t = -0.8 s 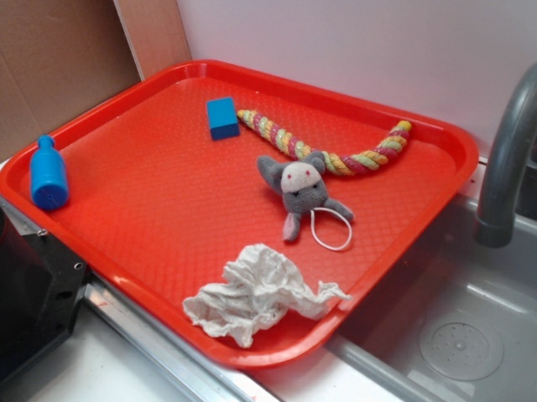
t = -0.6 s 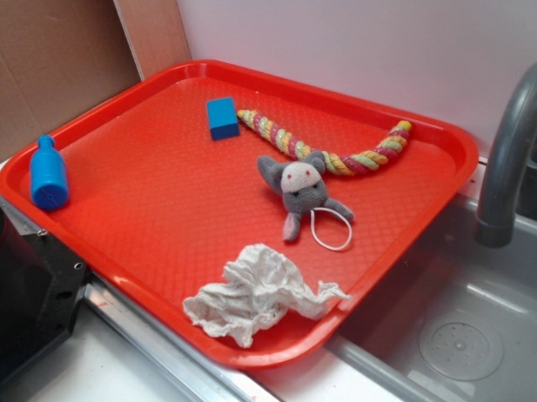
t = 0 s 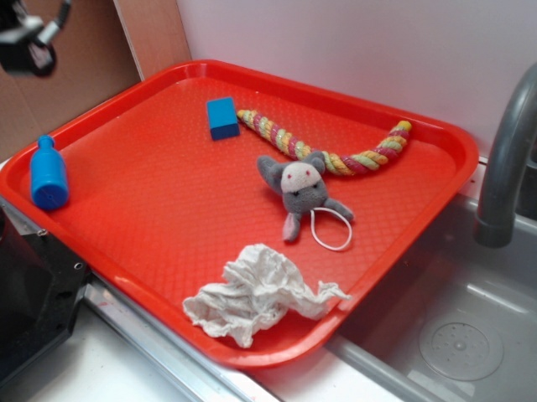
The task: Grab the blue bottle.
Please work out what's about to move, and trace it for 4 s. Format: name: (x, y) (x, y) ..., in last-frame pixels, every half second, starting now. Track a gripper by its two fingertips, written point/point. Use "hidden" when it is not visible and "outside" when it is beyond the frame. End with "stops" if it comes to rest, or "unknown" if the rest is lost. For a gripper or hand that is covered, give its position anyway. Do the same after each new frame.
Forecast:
blue bottle: (49, 174) (49, 174) (49, 174) (49, 174) (49, 174) (58, 172) (71, 151) (63, 36) (96, 15)
robot's right gripper: outside/(41, 49) outside/(62, 123) (8, 164)/(66, 149) (10, 167)/(69, 154) (19, 168)/(78, 157) (51, 170)/(98, 167) (74, 145)/(115, 146) (77, 14)/(113, 12) (113, 0)/outside

